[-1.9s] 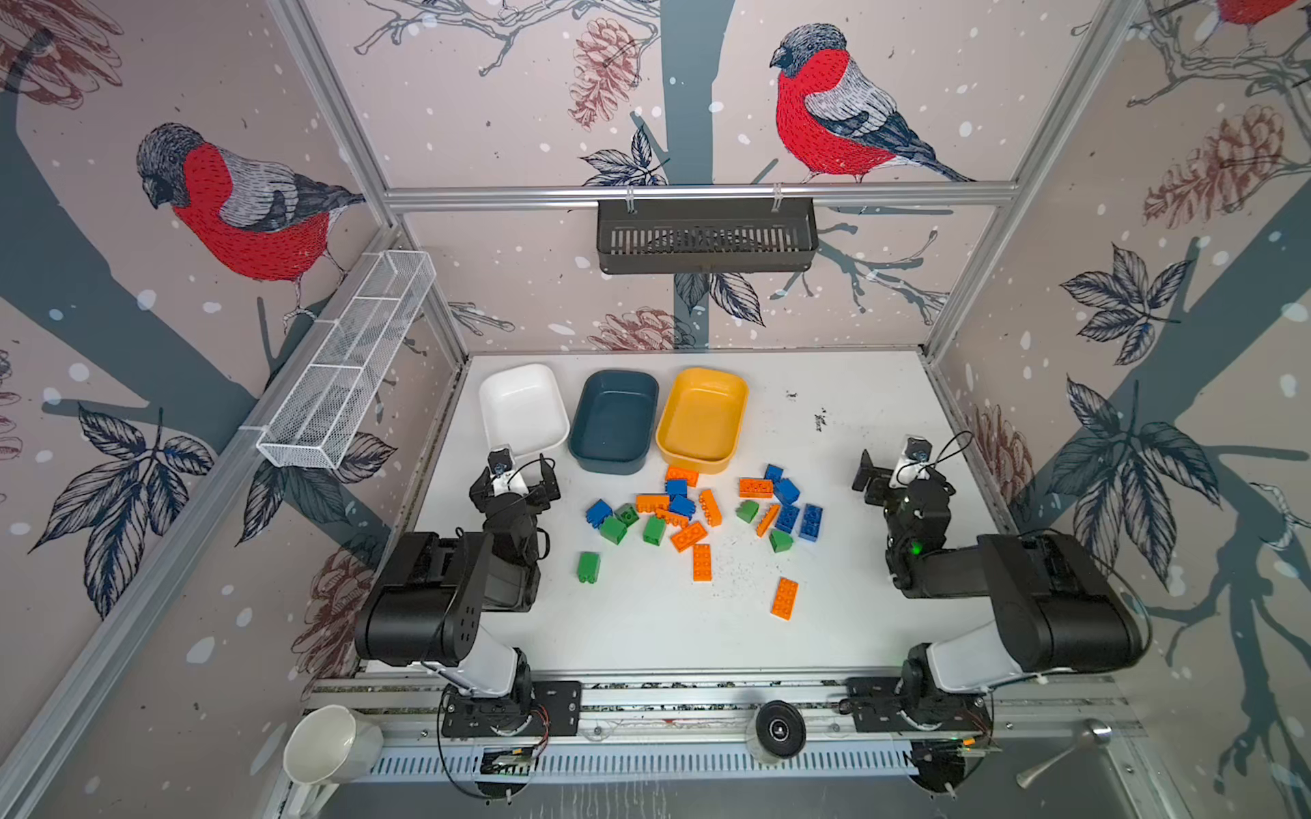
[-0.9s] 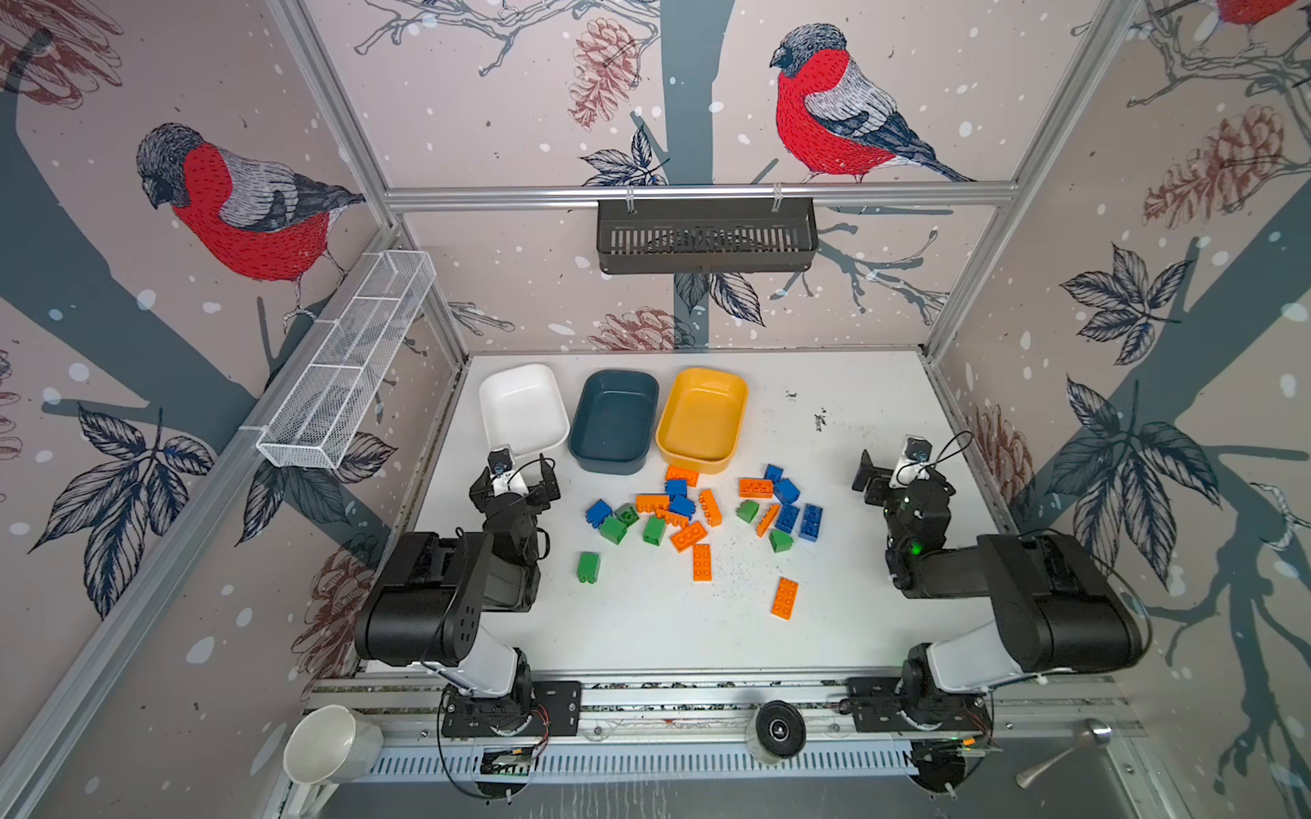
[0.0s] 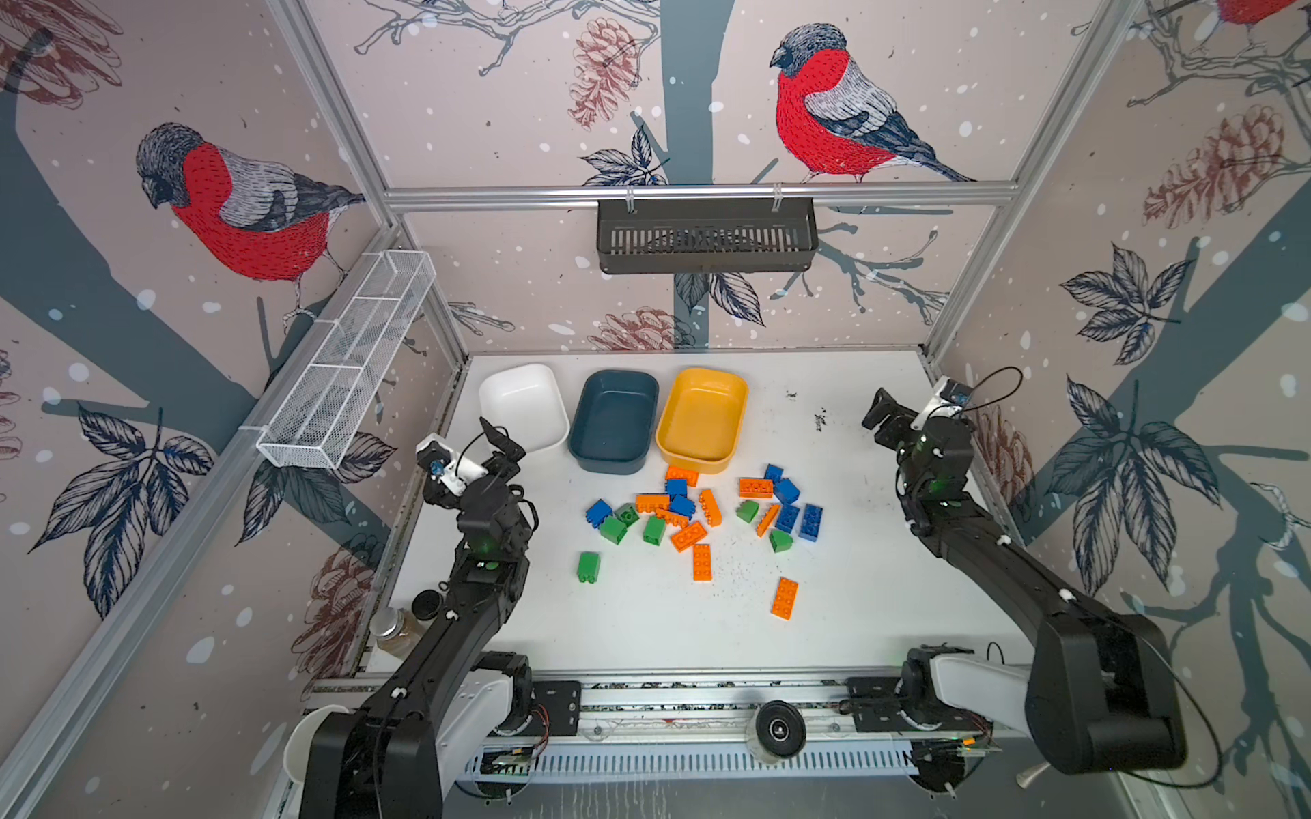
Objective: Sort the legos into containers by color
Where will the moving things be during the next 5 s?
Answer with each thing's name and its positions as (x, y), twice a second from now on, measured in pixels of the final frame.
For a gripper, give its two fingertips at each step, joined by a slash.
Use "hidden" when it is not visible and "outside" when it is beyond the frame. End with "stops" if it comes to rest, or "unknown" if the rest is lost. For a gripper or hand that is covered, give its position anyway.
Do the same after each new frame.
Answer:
white container: (524, 409) (524, 409) (530, 409) (536, 409) (564, 412) (601, 412) (616, 412) stops
dark teal container: (612, 420) (612, 420) (615, 420) (618, 420) (642, 422) (680, 423) (696, 421) stops
yellow container: (701, 418) (701, 418) (702, 418) (704, 418) (723, 416) (755, 413) (770, 412) stops
long orange brick: (682, 473) (682, 473) (682, 473) (682, 473) (694, 477) (715, 484) (724, 487) stops
left gripper: (430, 469)/(488, 424) (515, 394)/(547, 397) (556, 386)/(575, 401) (586, 396)/(594, 415) (617, 405)/(619, 426) (653, 407)/(654, 428) (671, 412)/(672, 432) (673, 422)/(675, 443) (676, 432)/(677, 454) (681, 425)/(684, 445) (678, 404)/(683, 424)
right gripper: (866, 418)/(883, 391) (798, 411)/(806, 384) (770, 415)/(776, 390) (753, 423)/(757, 398) (732, 428)/(734, 405) (726, 432)/(727, 411) (728, 437)/(730, 416) (730, 441)/(732, 421) (731, 445)/(733, 425) (734, 453)/(736, 432) (754, 472)/(755, 449)

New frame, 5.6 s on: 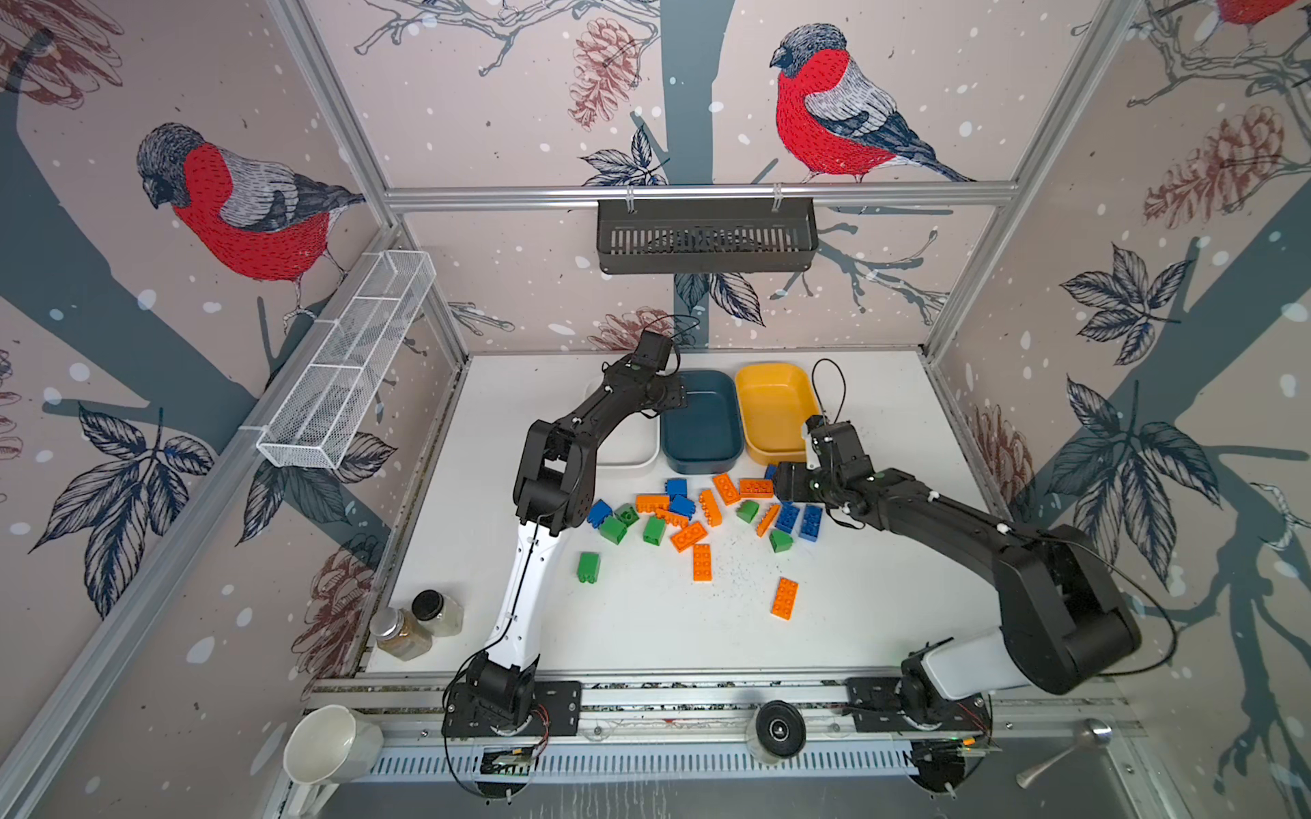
square blue brick: (787, 491) (787, 491) (787, 491) hidden hidden hidden hidden (776, 414) (776, 414) (776, 414) hidden
long blue brick: (811, 522) (811, 522) (811, 522) (811, 522) (811, 522) (811, 522) (811, 522) (811, 522) (813, 527) (815, 530) (804, 496)
left gripper: (674, 379)/(682, 399) (676, 375)/(684, 393) (676, 369)/(684, 385) (674, 365)/(682, 382) (674, 382)/(683, 400) (671, 400)/(677, 421) (667, 407)/(674, 428) (664, 406)/(678, 425) (664, 405)/(680, 424) (660, 409)/(677, 428) (670, 430)/(688, 449)
right gripper: (778, 495)/(778, 469) (778, 500)/(778, 477) (780, 500)/(780, 479) (786, 486)/(786, 465) (780, 441)/(780, 421) (774, 418)/(776, 396) (780, 447)/(783, 424) (796, 496)/(800, 472) (806, 524)/(809, 501) (806, 526)/(806, 505) (794, 493)/(794, 473)

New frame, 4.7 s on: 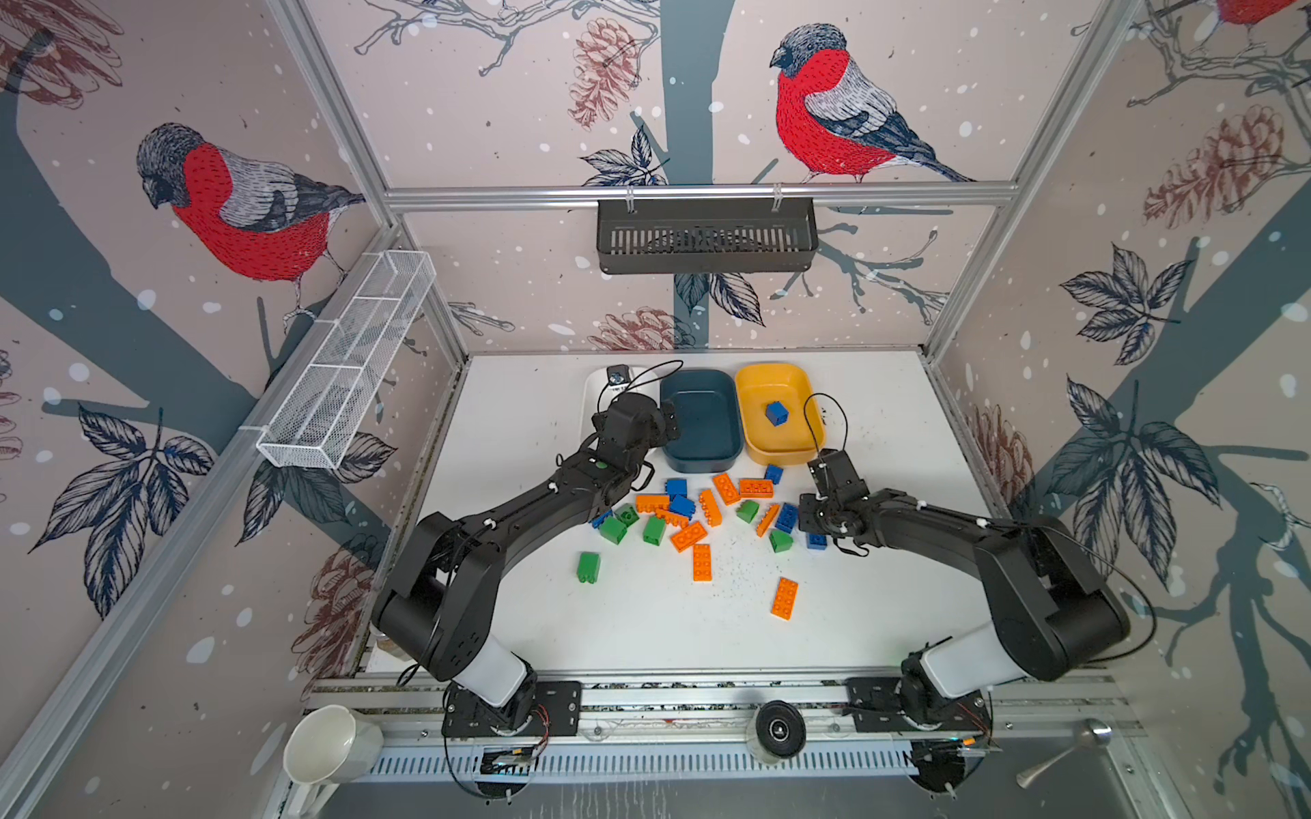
long blue brick: (815, 530) (796, 473) (775, 427) (752, 424) stops
long orange brick: (709, 508) (709, 508) (709, 508) (709, 508) (709, 508) hidden hidden hidden hidden (701, 420) hidden
left gripper: (658, 412)/(676, 430) (678, 442)/(695, 462) (697, 471)/(712, 492) (709, 490)/(719, 510) (709, 501)/(730, 511) (706, 508)/(726, 514) (705, 500)/(723, 506) (697, 455)/(714, 460) (690, 419)/(707, 422) (695, 414)/(714, 418) (711, 433)/(731, 439)
right gripper: (805, 526)/(805, 506) (787, 472)/(787, 451) (769, 424)/(769, 403) (758, 411)/(760, 388) (774, 428)/(776, 403) (789, 436)/(791, 409) stops

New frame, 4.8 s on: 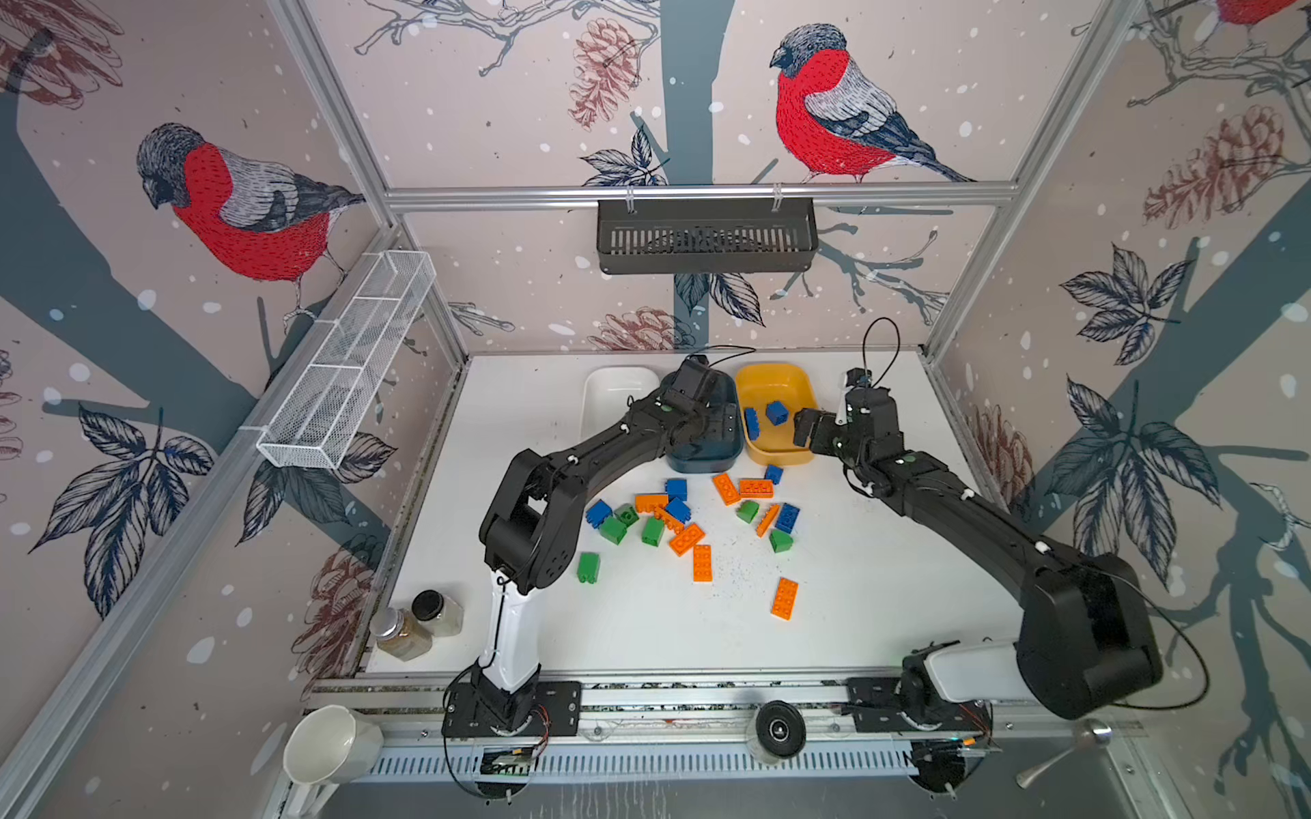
left gripper: (705, 416)/(725, 422) (723, 469)/(744, 475) (723, 489)/(746, 495) (723, 491)/(744, 498) (724, 490)/(744, 496) (725, 488)/(744, 494) (719, 482)/(736, 488) (699, 454)/(716, 460) (690, 424)/(708, 430) (677, 425)/(698, 433) (652, 462)/(675, 471)
right gripper: (795, 440)/(799, 414) (795, 442)/(799, 415) (795, 442)/(799, 416) (795, 442)/(799, 416) (795, 442)/(799, 415) (795, 442)/(799, 414) (788, 450)/(793, 421) (781, 456)/(785, 427) (778, 454)/(783, 425) (765, 460)/(769, 431) (748, 461)/(752, 433)

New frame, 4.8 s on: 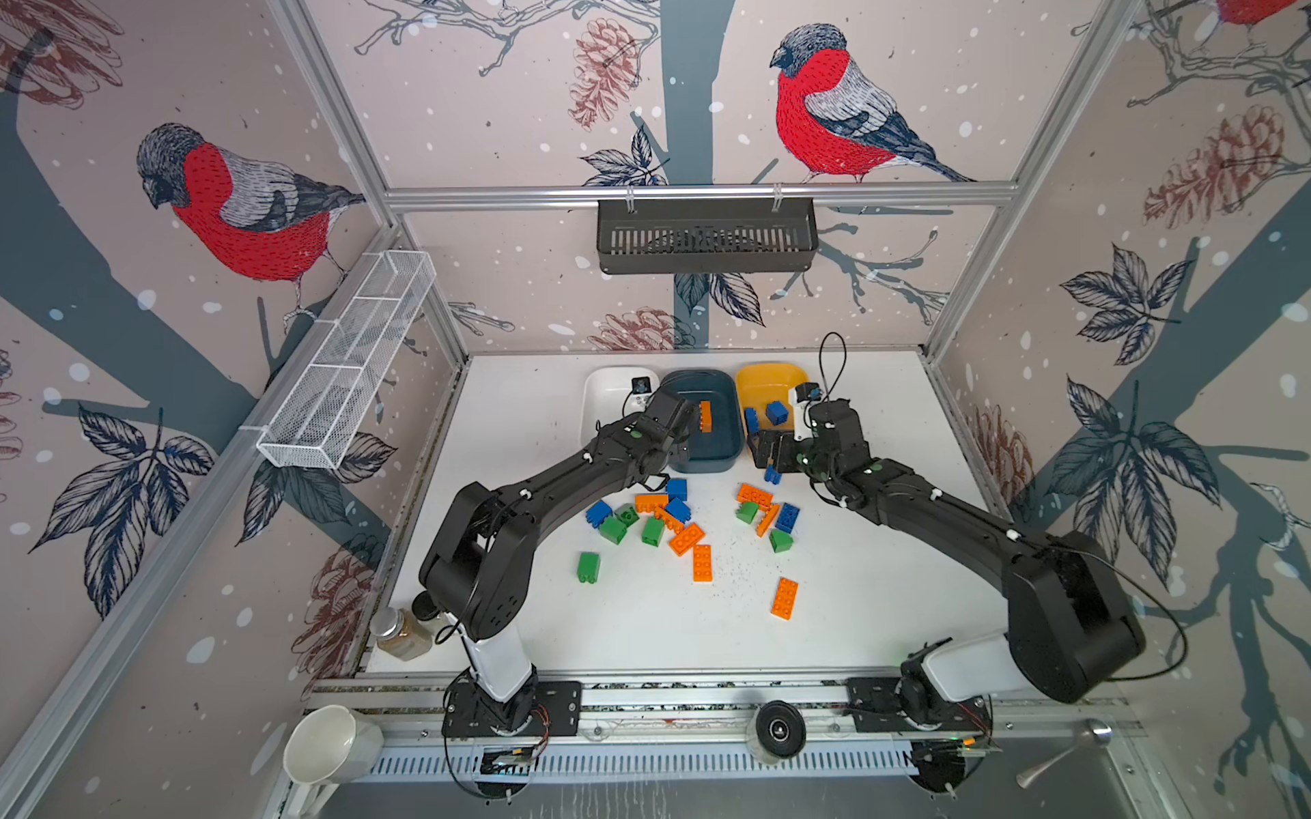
green brick: (612, 528) hidden hidden hidden hidden hidden hidden hidden (637, 438) stops
left gripper: (658, 444)/(680, 455) (642, 496)/(665, 505) (617, 528)/(641, 531) (610, 532)/(632, 532) (617, 511)/(637, 513) (629, 463)/(648, 468) (634, 436)/(653, 442) stops
right gripper: (752, 463)/(756, 434) (739, 459)/(743, 430) (733, 457)/(737, 428) (733, 457)/(737, 428) (732, 453)/(736, 425) (733, 456)/(737, 428) (736, 462)/(740, 434) (739, 475)/(741, 447) (743, 502)/(744, 475) (751, 519)/(755, 494) (756, 525)/(759, 502)

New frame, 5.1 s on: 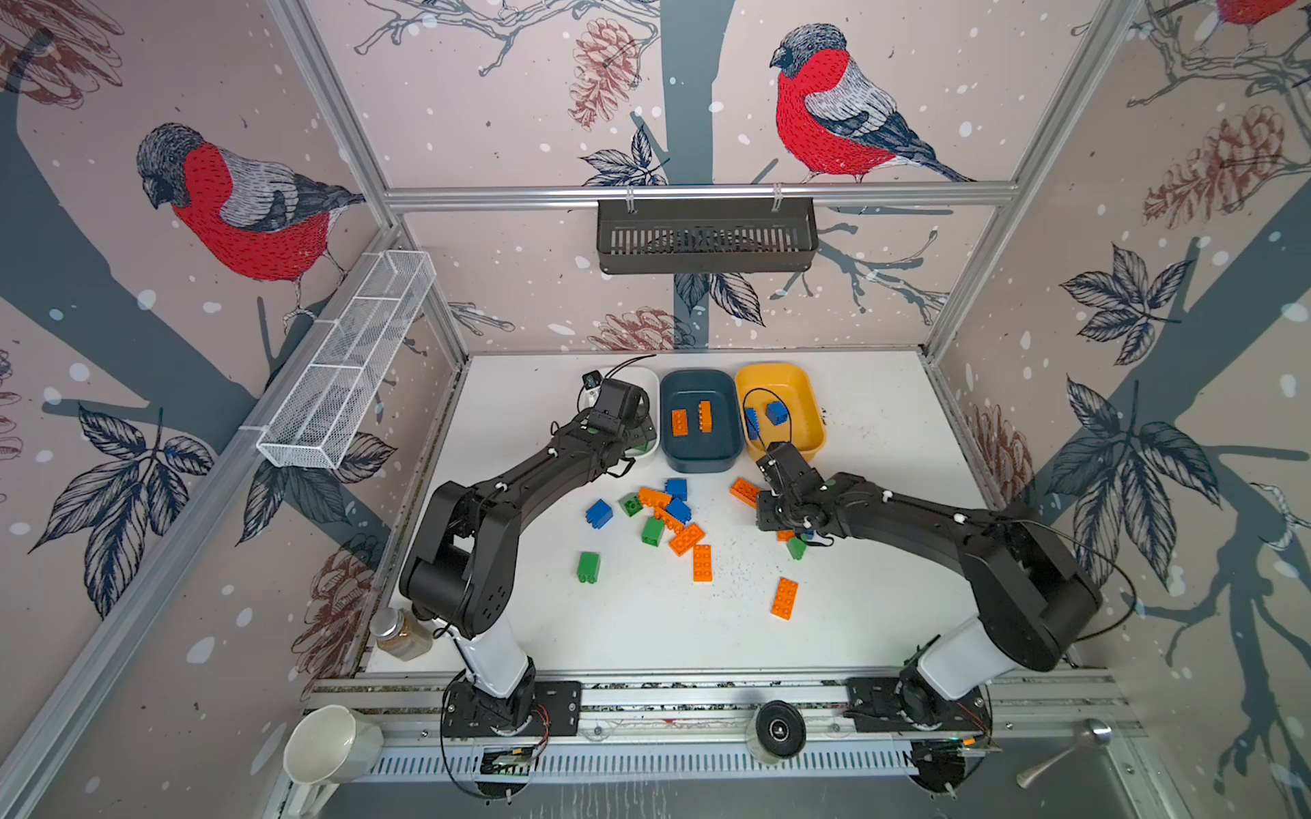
left gripper: (627, 432)/(651, 436) (625, 432)/(649, 436) (613, 431)/(637, 437) (589, 438)/(614, 446) (578, 477)/(605, 483) (586, 508)/(613, 503) (595, 515)/(619, 505) (602, 510)/(622, 500) (633, 483)/(651, 473) (710, 435)/(726, 424) (757, 409)/(773, 397)
right gripper: (758, 526)/(760, 504) (750, 532)/(750, 510) (734, 517)/(732, 494) (695, 480)/(691, 458) (639, 432)/(633, 410) (647, 439)/(639, 413) (688, 457)/(683, 427) (742, 467)/(741, 434) (785, 459)/(790, 427) (829, 464)/(839, 431) (845, 472)/(857, 437)

